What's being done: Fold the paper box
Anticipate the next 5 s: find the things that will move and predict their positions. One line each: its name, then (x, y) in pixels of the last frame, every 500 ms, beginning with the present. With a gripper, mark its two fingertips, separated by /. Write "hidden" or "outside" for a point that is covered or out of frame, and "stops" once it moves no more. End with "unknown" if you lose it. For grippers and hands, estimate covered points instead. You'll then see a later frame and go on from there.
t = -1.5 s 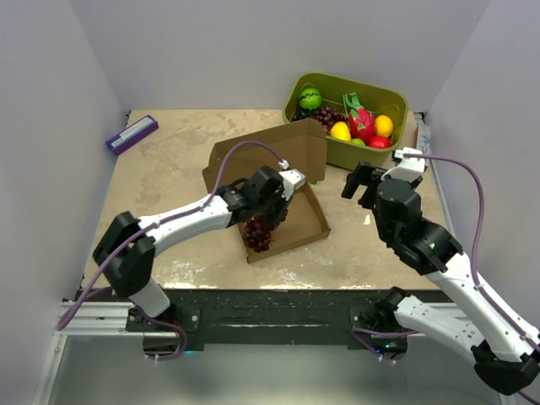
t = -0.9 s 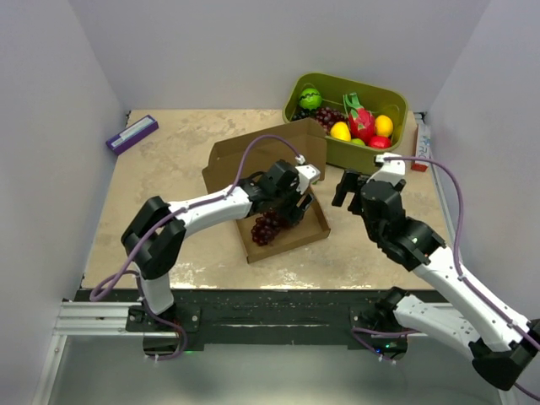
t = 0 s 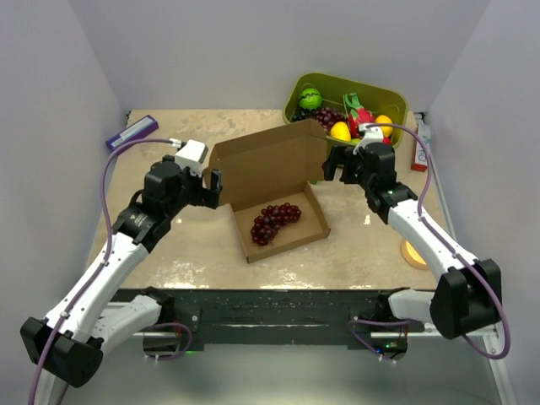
brown cardboard box: (272, 187) (274, 188) (276, 189) (278, 191) (278, 191) (275, 187) (273, 171) (274, 180) (276, 194) (277, 203) (278, 202)
bunch of dark red grapes: (273, 222) (275, 221) (276, 221) (276, 222) (276, 222) (273, 219) (273, 198) (270, 201) (271, 202) stops
robot's left gripper: (191, 176)/(221, 186) (200, 179)/(222, 186) (215, 180)/(219, 182) (224, 178)/(224, 178) (224, 178)/(225, 178) (226, 172)/(226, 172) (229, 155)/(229, 155) (235, 163)/(235, 164) (235, 183)/(235, 183) (234, 204)/(234, 204) (222, 208)/(237, 211)
robot's right gripper: (324, 165)/(351, 165) (312, 153)/(336, 145) (306, 154)/(320, 147) (312, 159)/(327, 153) (323, 164)/(333, 162) (322, 165)/(323, 165) (319, 149)/(319, 149) (317, 163)/(318, 163) (317, 177)/(319, 177) (310, 198)/(331, 204) (319, 211)/(346, 215)

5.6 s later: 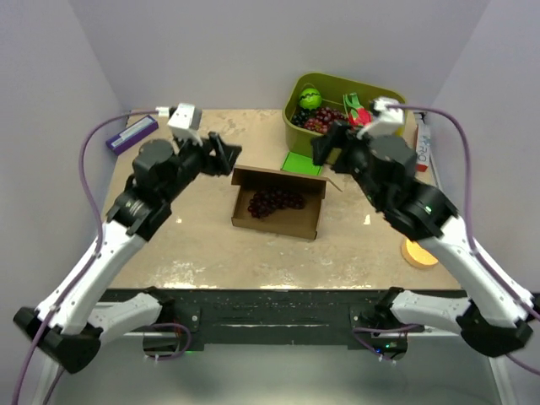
brown cardboard box: (278, 202) (278, 210) (274, 215) (274, 215) (275, 215) (278, 216) (277, 217) (275, 219) (281, 220) (287, 219) (292, 217)
robot's left gripper: (219, 141)/(241, 147) (247, 204)/(261, 208) (244, 191)/(261, 197) (223, 189)/(242, 192) (217, 205)/(236, 205) (216, 203)/(233, 202) (214, 201)/(231, 200) (208, 206)/(225, 204) (208, 208)/(224, 206) (209, 208)/(226, 207) (228, 208)/(244, 209)
robot's right gripper: (311, 139)/(341, 142) (285, 204)/(306, 203) (283, 204)/(309, 203) (305, 200)/(328, 202) (303, 206)/(316, 208) (312, 206)/(320, 209) (313, 209)/(318, 211) (315, 214)/(319, 215) (323, 211)/(326, 212) (334, 211)/(336, 212) (336, 213)/(350, 220)

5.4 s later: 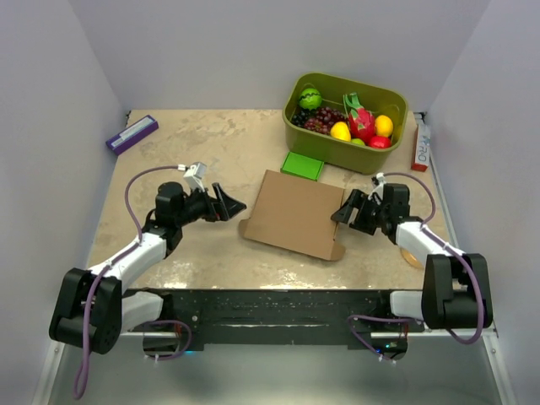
brown cardboard box: (295, 216) (283, 213) (277, 216) (272, 219) (268, 221) (269, 219) (270, 223) (263, 224) (264, 227) stops
robot's left gripper: (229, 204)/(245, 205) (222, 204)/(239, 204) (210, 198)/(228, 196) (210, 199)/(227, 196) (218, 217)/(233, 211) (230, 215)/(239, 210) (235, 212)/(242, 206) (229, 217)/(235, 208) (230, 222)/(235, 211) (230, 221)/(234, 211) (223, 215)/(230, 205)
robot's right gripper: (332, 216)/(349, 224) (313, 220)/(327, 227) (308, 215)/(312, 218) (309, 214)/(309, 214) (309, 213)/(309, 214) (310, 212)/(313, 214) (283, 204)/(305, 193) (249, 264)/(268, 238) (249, 259)/(266, 235) (261, 251)/(273, 235) (259, 248)/(271, 230)

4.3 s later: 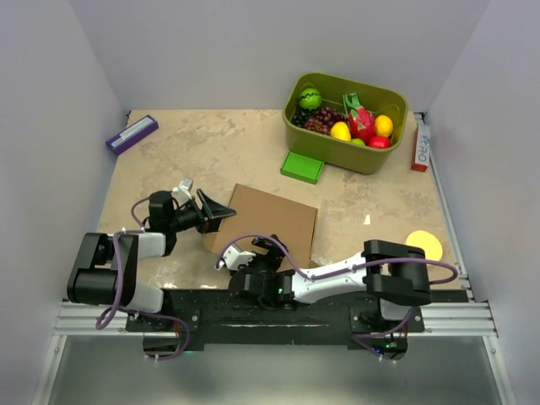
brown cardboard box: (265, 229) (265, 229) (272, 226) (278, 214) (282, 206) (283, 201) (283, 200) (283, 200) (283, 199) (280, 201) (273, 202)
robot's left gripper: (230, 221)/(234, 211) (230, 221)/(234, 211) (194, 195)/(205, 188) (195, 178)/(215, 187) (204, 179)/(223, 190) (215, 164)/(233, 177) (224, 155)/(240, 168) (235, 160)/(241, 165) (243, 166)/(243, 166) (236, 176)/(236, 176) (223, 182)/(237, 187)
robot's right gripper: (258, 253)/(273, 234) (261, 251)/(273, 234) (260, 239)/(273, 218) (269, 216)/(281, 198) (272, 200)/(291, 177) (291, 181)/(320, 165) (324, 199)/(354, 194) (332, 207)/(348, 206) (335, 207)/(336, 207) (332, 200)/(333, 200) (322, 197)/(322, 197)

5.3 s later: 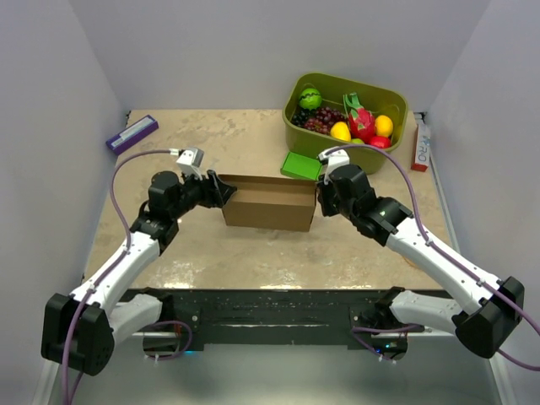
robot's left gripper: (220, 183)/(235, 187) (223, 184)/(232, 186) (224, 183)/(231, 185) (224, 183)/(231, 185) (224, 183)/(232, 185) (225, 183)/(232, 185) (222, 184)/(235, 187) (211, 180)/(232, 187) (215, 188)/(221, 190) (220, 185)/(220, 185) (223, 183)/(223, 183)
robot's right gripper: (320, 197)/(320, 197) (318, 194)/(318, 194) (316, 192)/(317, 192) (317, 194)/(318, 194) (314, 199)/(327, 198) (317, 189)/(327, 189) (320, 185)/(322, 185) stops

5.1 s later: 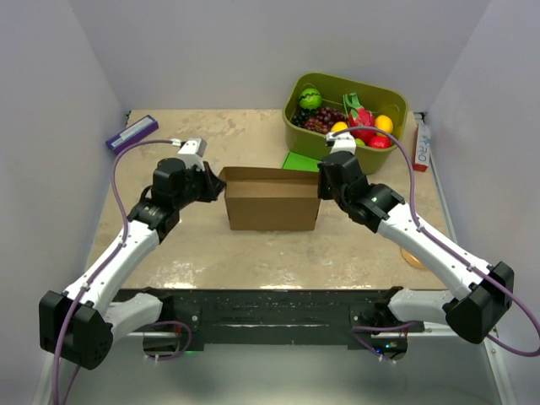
robot's left gripper: (225, 183)/(225, 183) (228, 182)/(228, 182) (230, 185)/(230, 185) (233, 187)/(236, 187) (228, 186)/(246, 189) (220, 185)/(237, 188) (227, 182)/(229, 182) (230, 182)/(230, 182) (232, 182)/(232, 182) (233, 186)/(233, 186) (234, 195)/(234, 195)
robot's right gripper: (321, 181)/(321, 181) (323, 182)/(323, 182) (325, 183)/(325, 183) (328, 184)/(329, 184) (328, 185)/(328, 185) (328, 185)/(328, 185) (327, 185)/(328, 185) (327, 185)/(327, 185) (328, 187)/(329, 187) stops

